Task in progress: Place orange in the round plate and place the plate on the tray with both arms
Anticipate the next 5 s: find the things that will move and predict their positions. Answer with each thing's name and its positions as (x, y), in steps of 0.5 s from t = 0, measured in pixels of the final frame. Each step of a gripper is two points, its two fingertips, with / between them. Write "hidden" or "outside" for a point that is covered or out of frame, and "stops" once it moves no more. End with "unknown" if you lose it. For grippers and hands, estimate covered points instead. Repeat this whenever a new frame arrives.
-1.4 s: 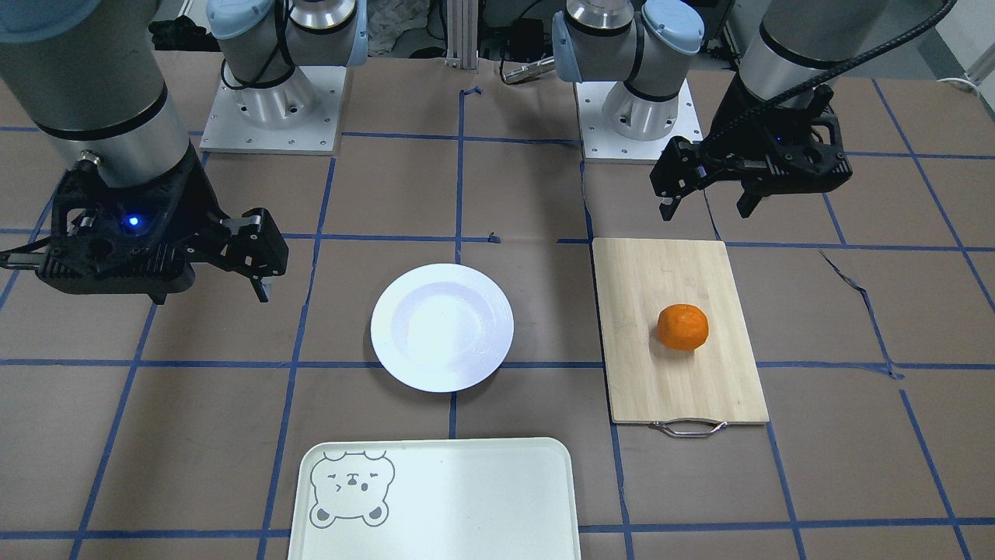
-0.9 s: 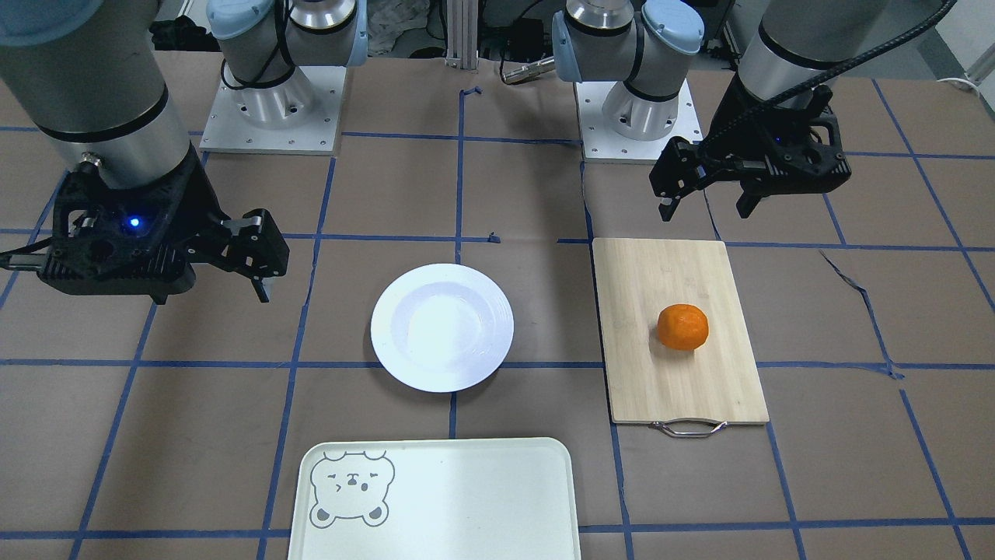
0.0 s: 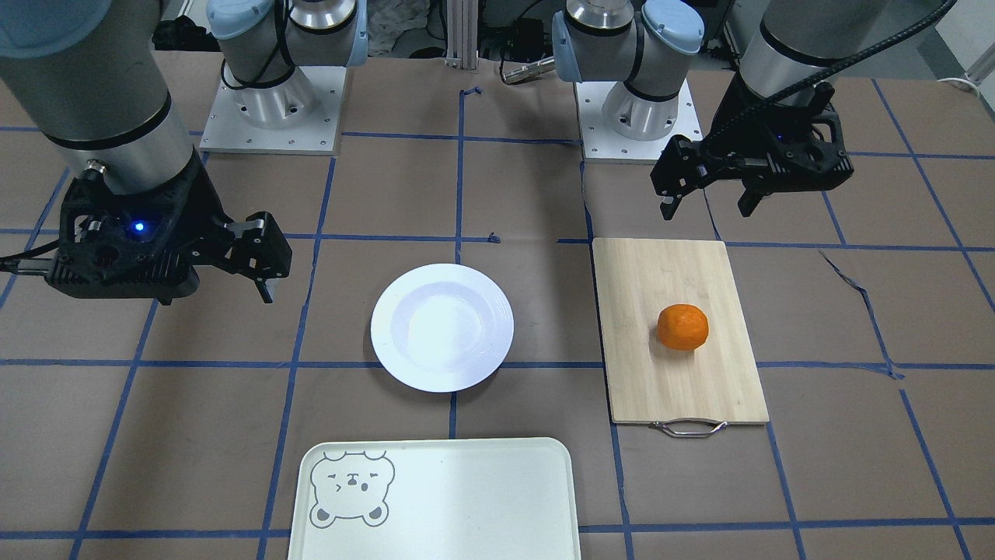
orange: (682, 327) (682, 327) (682, 327) (682, 327) (682, 327) (682, 327) (682, 327) (682, 327) (682, 329) (692, 343) (637, 364)
robot's left gripper: (738, 211)/(668, 215) (739, 212)/(669, 215) (741, 215)/(671, 218) (746, 225)/(680, 231) (734, 242)/(675, 247) (727, 276)/(670, 278) (723, 300)/(668, 301) (714, 313)/(661, 314) (704, 322)/(658, 322) (708, 333)/(667, 336) (656, 351)/(611, 359)

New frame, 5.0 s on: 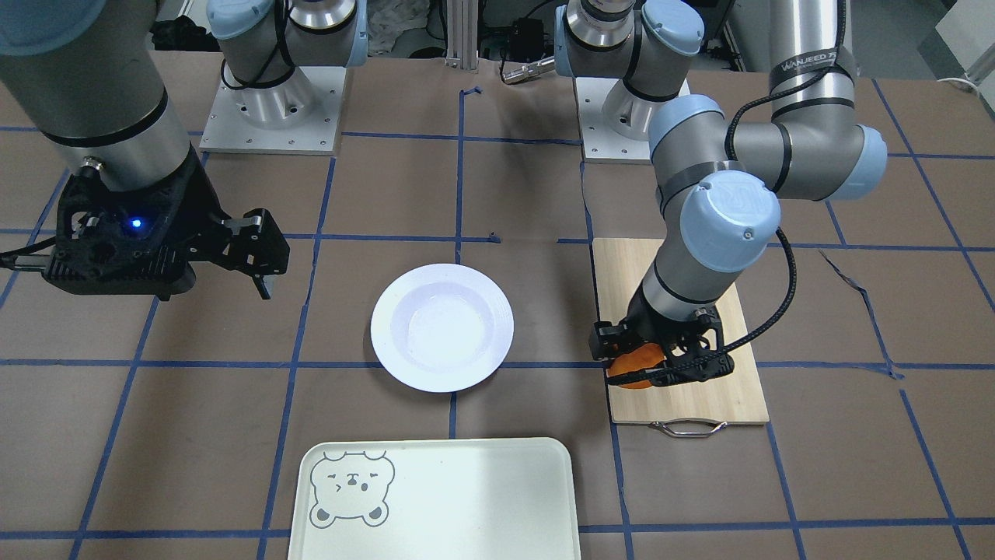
orange: (637, 364) (563, 355) (488, 346) (459, 336) (454, 333) (454, 337) (454, 340) stops
robot's left gripper: (656, 351)/(611, 359) (551, 344)/(508, 352) (498, 339)/(455, 345) (480, 328)/(436, 334) (491, 319)/(433, 327) (565, 324)/(503, 329) (693, 285)/(630, 301) (762, 256)/(700, 278) (765, 234)/(698, 253) (762, 223)/(694, 240) (747, 218)/(676, 224)
robot's right gripper: (265, 291)/(174, 292) (265, 290)/(173, 291) (266, 288)/(176, 288) (270, 290)/(182, 290) (276, 288)/(190, 289) (318, 287)/(243, 291) (361, 307)/(300, 313) (395, 308)/(343, 315) (405, 310)/(357, 315) (415, 313)/(370, 315) (418, 314)/(373, 314)

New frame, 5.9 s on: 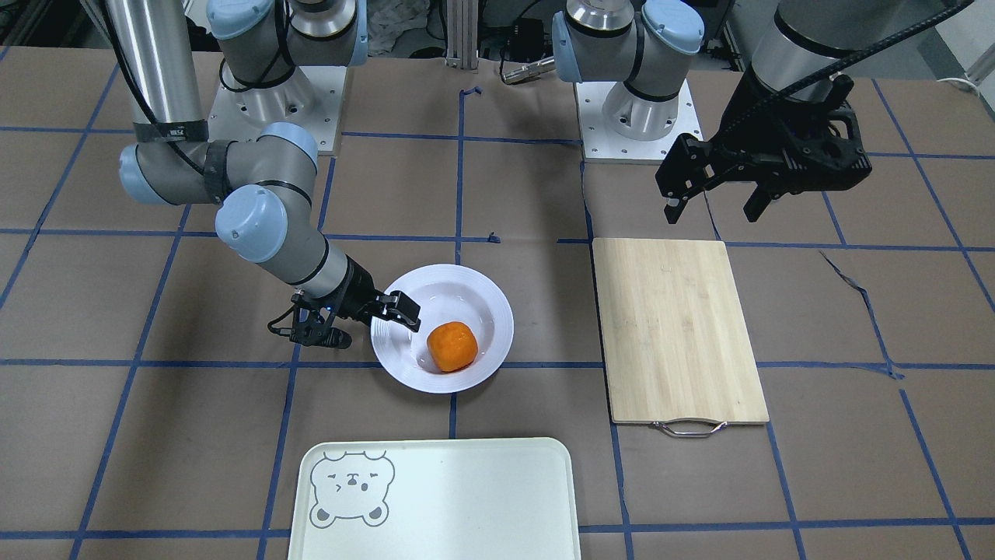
orange: (452, 345) (461, 346) (465, 352) (457, 371) (452, 435) (448, 500) (452, 529) (442, 546) (418, 553) (412, 558) (412, 558)
white round plate: (441, 327) (448, 329) (452, 335) (450, 347) (445, 406) (438, 469) (428, 503) (418, 524) stops
robot's right gripper: (417, 326)/(378, 323) (416, 329)/(387, 324) (414, 330)/(404, 328) (411, 335)/(407, 334) (412, 363)/(409, 362) (384, 464)/(381, 463) (372, 511)/(367, 508) (376, 520)/(350, 504) (317, 484)/(254, 462) (280, 295)/(201, 281) (274, 217)/(192, 208)

